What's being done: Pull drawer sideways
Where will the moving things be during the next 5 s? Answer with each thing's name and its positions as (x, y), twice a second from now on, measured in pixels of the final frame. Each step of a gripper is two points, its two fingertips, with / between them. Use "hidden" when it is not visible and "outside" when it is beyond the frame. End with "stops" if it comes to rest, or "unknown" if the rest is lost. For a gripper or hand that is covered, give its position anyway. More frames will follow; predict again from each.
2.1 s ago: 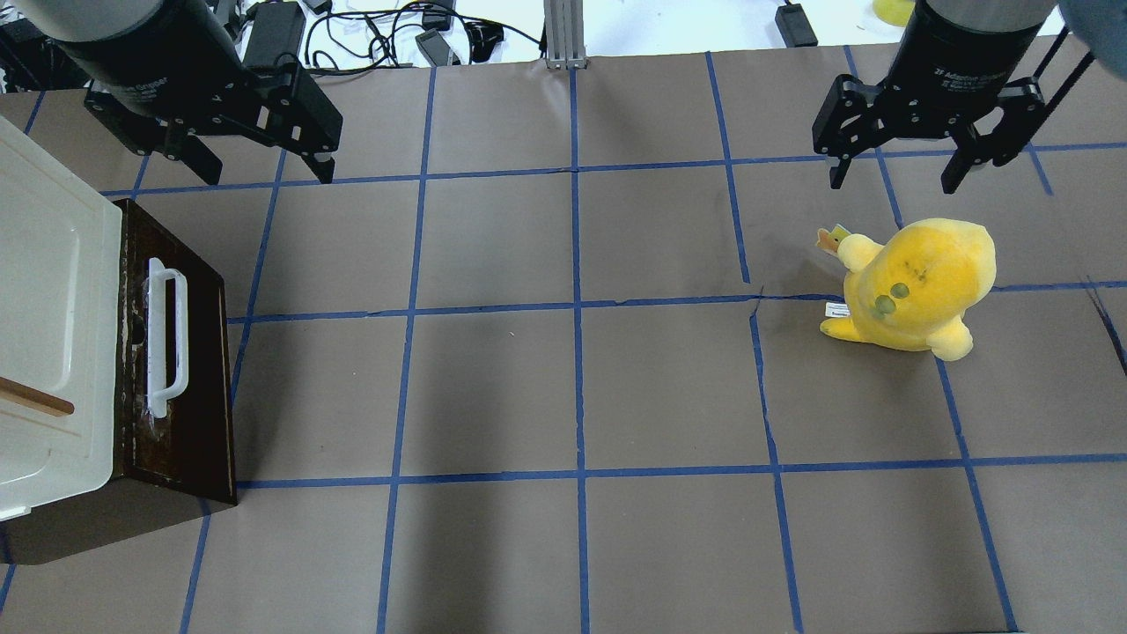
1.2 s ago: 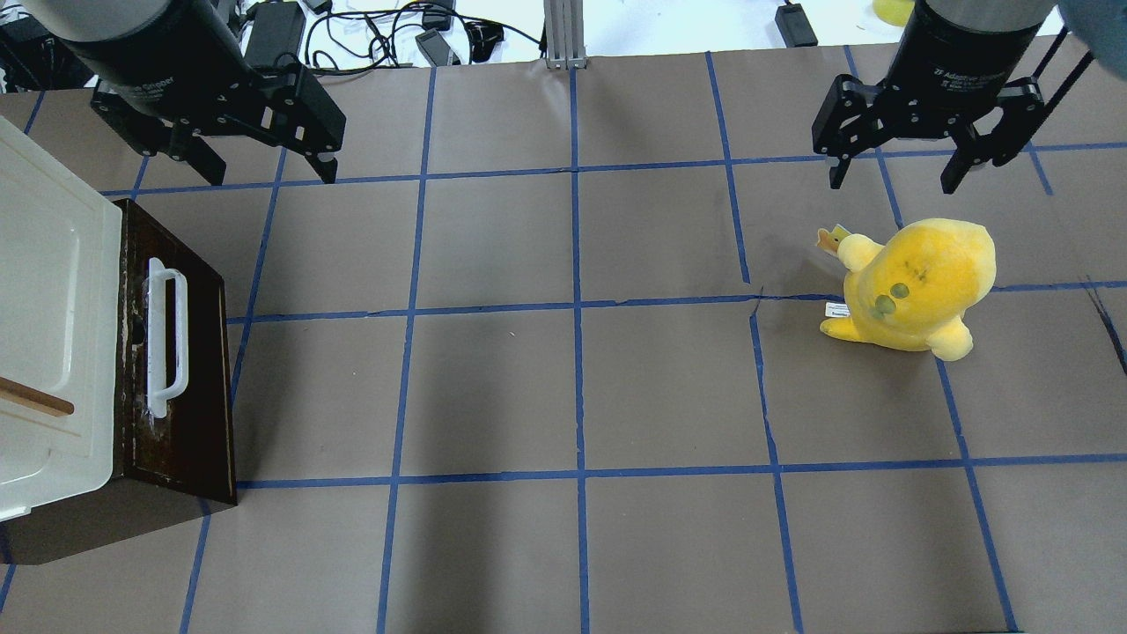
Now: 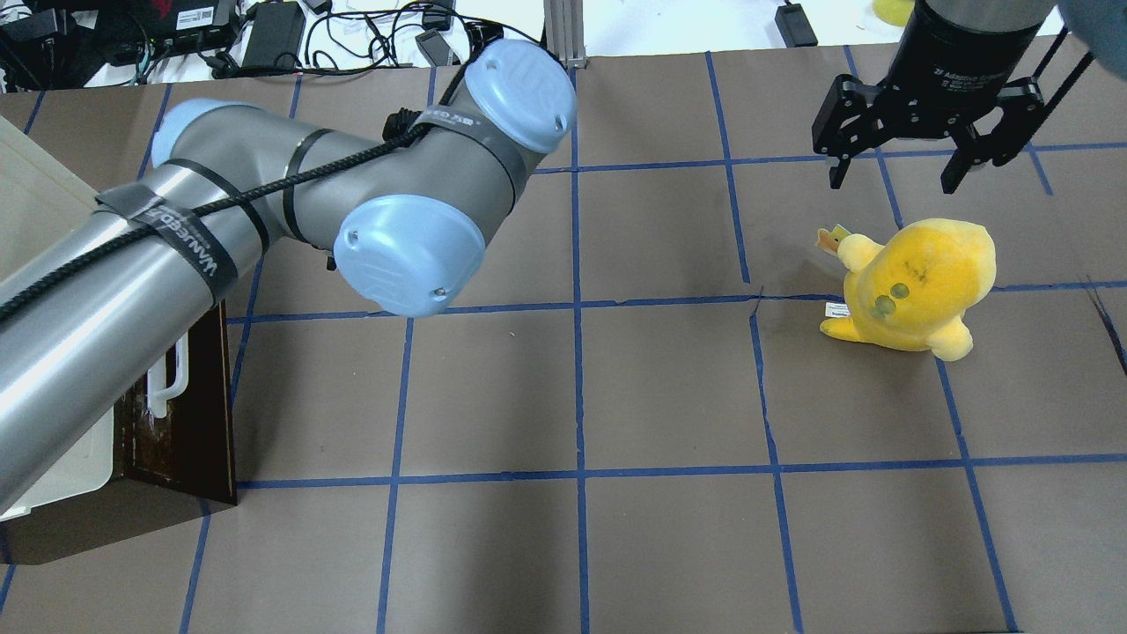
robot's left gripper: (333, 263)/(412, 280) (271, 279)/(341, 305) (212, 273)/(276, 307) (183, 277)/(243, 313) (165, 282)/(222, 318) (136, 277)/(194, 314) (143, 277)/(198, 313) (157, 272)/(203, 302) (158, 282)/(196, 305) (156, 302)/(197, 321) (155, 311)/(189, 326)

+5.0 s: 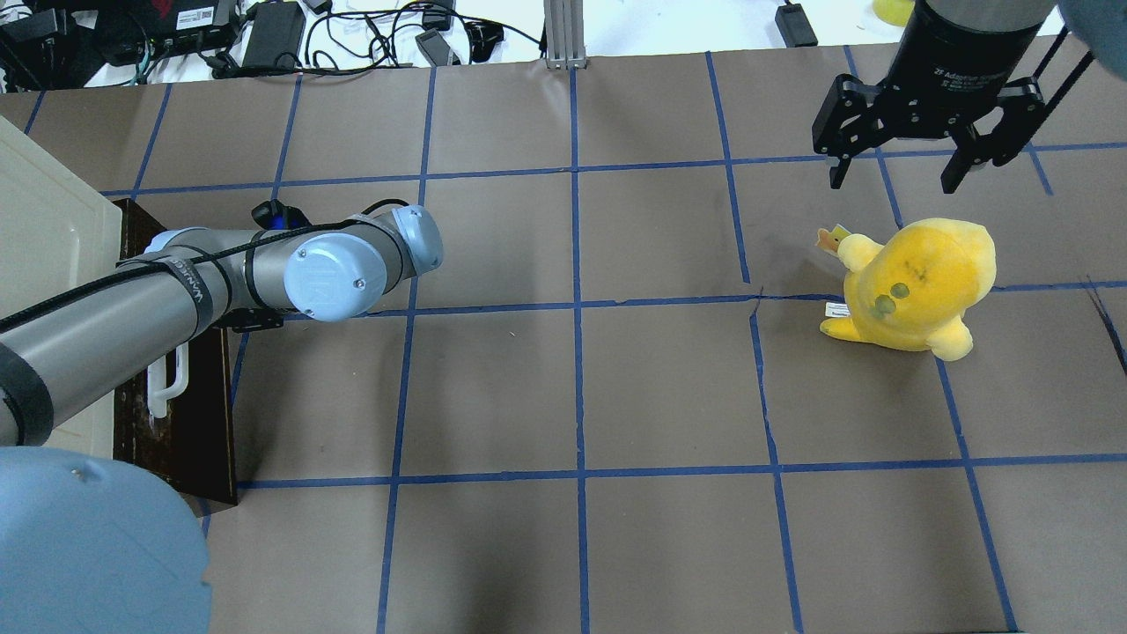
dark wooden drawer with white handle: (106, 349) (106, 349) (106, 349) (107, 349) (115, 348) (130, 346) (145, 344) (158, 342) (171, 341) (184, 340) (191, 339)
robot's left gripper: (154, 311)/(189, 326) (164, 318)/(183, 326) (167, 316)/(180, 322) (168, 317)/(180, 322) (177, 316)/(188, 322) (193, 311)/(204, 316) (213, 305)/(224, 310) (226, 301)/(237, 306) (240, 299)/(251, 303) (254, 290)/(265, 295) (260, 288)/(271, 293)

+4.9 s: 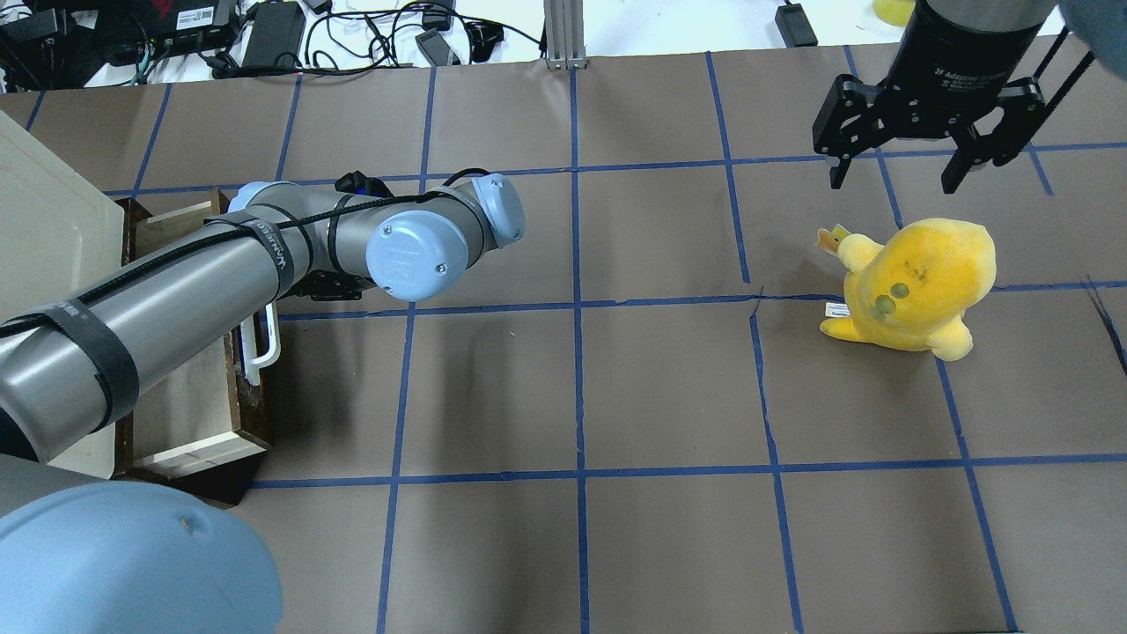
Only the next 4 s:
robot's left gripper: (257, 288)/(268, 293) (268, 285)/(279, 290) (274, 282)/(285, 287) (272, 280)/(286, 287) (258, 265)/(316, 294) (287, 230)/(367, 261) (270, 201)/(368, 216) (251, 195)/(350, 195) (242, 194)/(342, 194)

